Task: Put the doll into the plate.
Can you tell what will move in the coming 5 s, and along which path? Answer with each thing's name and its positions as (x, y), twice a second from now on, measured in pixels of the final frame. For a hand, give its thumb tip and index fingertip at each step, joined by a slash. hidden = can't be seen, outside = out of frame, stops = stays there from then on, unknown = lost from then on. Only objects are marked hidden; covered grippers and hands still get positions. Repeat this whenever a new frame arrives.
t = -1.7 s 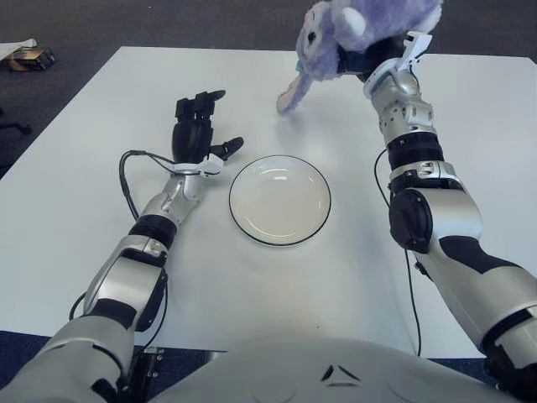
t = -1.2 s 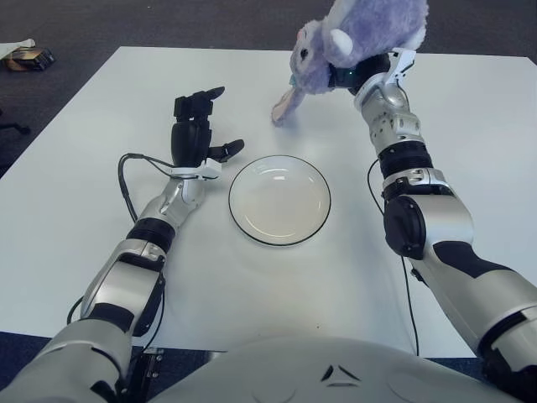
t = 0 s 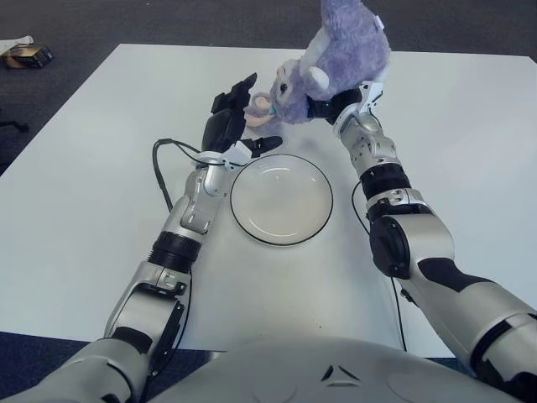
purple plush rabbit doll: (330, 64) (328, 67) (326, 69) (327, 70) (328, 71) (328, 71) (329, 71) (330, 71) (332, 71) (336, 71) (341, 68)
left robot hand: (282, 139)/(256, 74) (283, 139)/(255, 70) (287, 138)/(260, 66) (295, 137)/(271, 62) (303, 140)/(280, 58) (306, 143)/(287, 53) (307, 144)/(293, 50) (305, 145)/(296, 52) (303, 144)/(298, 54) (302, 139)/(301, 64) (303, 133)/(300, 74)
right robot hand: (307, 99)/(315, 76) (306, 103)/(313, 80) (305, 107)/(311, 83) (307, 109)/(313, 85) (307, 110)/(315, 87) (307, 108)/(315, 87) (308, 103)/(317, 87) (309, 97)/(319, 86) (312, 97)/(322, 85) (316, 96)/(326, 85) (321, 95)/(331, 84)

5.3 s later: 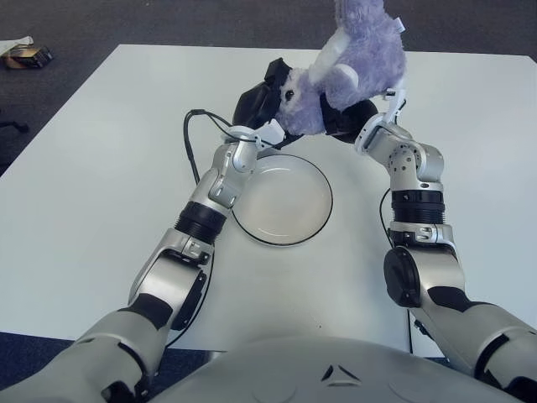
purple plush rabbit doll: (342, 67) (344, 66) (340, 68) (340, 70) (340, 70) (336, 72) (328, 83) (322, 87) (319, 91) (316, 92) (314, 92)
left robot hand: (304, 131)/(299, 76) (304, 130)/(299, 76) (303, 133)/(296, 78) (303, 135)/(297, 82) (302, 135)/(296, 85) (297, 134)/(292, 87) (286, 136)/(283, 90) (279, 137)/(278, 91) (275, 137)/(275, 92) (271, 137)/(272, 92) (268, 135)/(269, 92)
right robot hand: (323, 95)/(333, 83) (324, 94)/(334, 83) (321, 97)/(331, 84) (321, 103)/(330, 86) (322, 105)/(327, 89) (325, 119)/(327, 95) (333, 125)/(343, 98) (361, 130)/(360, 95) (378, 145)/(367, 103) (380, 147)/(369, 106) (374, 141)/(367, 96)

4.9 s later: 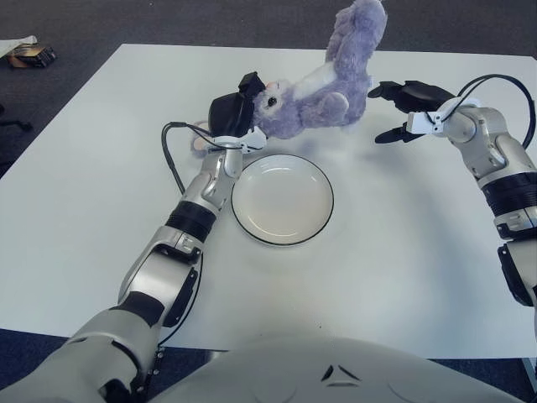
purple plush rabbit doll: (314, 92) (313, 92) (305, 97) (294, 105) (288, 108) (288, 109) (288, 117) (291, 124) (294, 134) (296, 145) (296, 154)
left robot hand: (268, 135)/(269, 92) (268, 135)/(269, 92) (259, 138)/(260, 95) (246, 142)/(247, 98) (238, 145)/(239, 101) (234, 148)/(236, 103) (229, 154)/(234, 108) (227, 158)/(235, 112) (226, 164)/(237, 119) (226, 170)/(240, 128) (226, 174)/(243, 136)
right robot hand: (375, 140)/(368, 95) (368, 142)/(365, 98) (365, 143)/(364, 99) (363, 143)/(362, 99) (362, 142)/(361, 100) (363, 140)/(363, 101) (363, 138)/(363, 101) stops

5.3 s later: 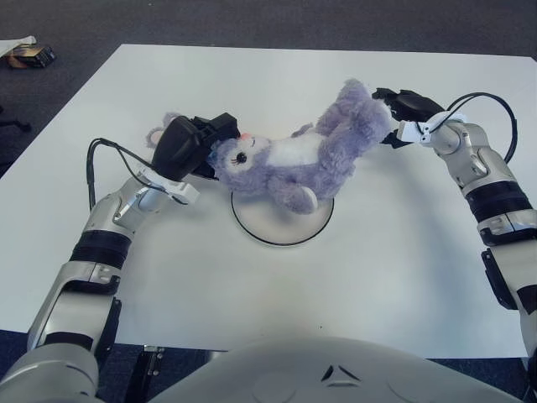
purple plush rabbit doll: (294, 158) (292, 155) (290, 154) (293, 152) (301, 160) (304, 172) stops
white plate with dark rim: (282, 200) (282, 200) (282, 200) (283, 200) (288, 199) (293, 199) stops
left robot hand: (227, 176)/(244, 139) (226, 175)/(243, 139) (224, 175)/(241, 139) (229, 182)/(246, 133) (230, 190)/(257, 136) (224, 196)/(270, 140) (219, 195)/(274, 139) (213, 180)/(260, 121) (200, 157)/(229, 92) (172, 134)/(167, 62) (169, 120)/(145, 56)
right robot hand: (368, 138)/(368, 100) (368, 138)/(369, 100) (368, 138)/(371, 100) (367, 138)/(372, 100) (368, 138)/(373, 101) (369, 139)/(374, 100) stops

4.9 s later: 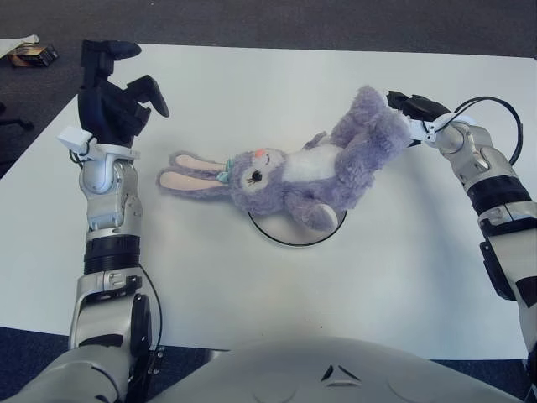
left robot hand: (167, 116)/(141, 50) (180, 134)/(161, 83) (193, 149)/(179, 106) (197, 162)/(184, 123) (195, 168)/(181, 130) (191, 166)/(175, 131) (184, 163)/(166, 129) (184, 158)/(165, 125) (185, 156)/(167, 123) (182, 143)/(174, 126) (187, 137)/(187, 130)
right robot hand: (376, 139)/(378, 100) (374, 133)/(372, 96) (370, 130)/(368, 88) (367, 143)/(376, 98) (370, 158)/(384, 111) (376, 165)/(388, 115) (379, 169)/(390, 120) (378, 172)/(391, 126) stops

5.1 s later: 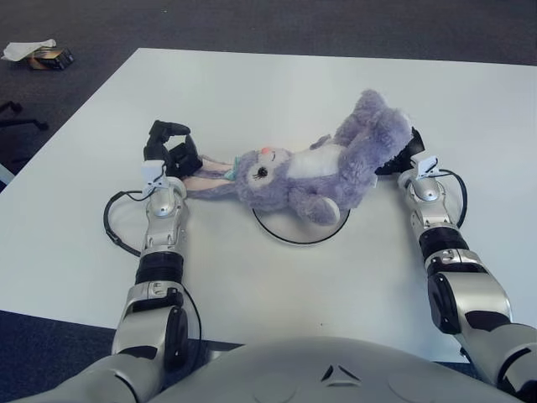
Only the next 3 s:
left robot hand: (188, 136)/(190, 131) (194, 139)/(196, 134) (195, 141)/(198, 136) (197, 143)/(200, 138) (198, 144)/(202, 139) stops
right robot hand: (374, 171)/(391, 130) (377, 170)/(395, 126) (379, 169)/(398, 122) (382, 168)/(402, 119) (384, 168)/(404, 118) (382, 173)/(399, 127) (382, 176)/(398, 139)

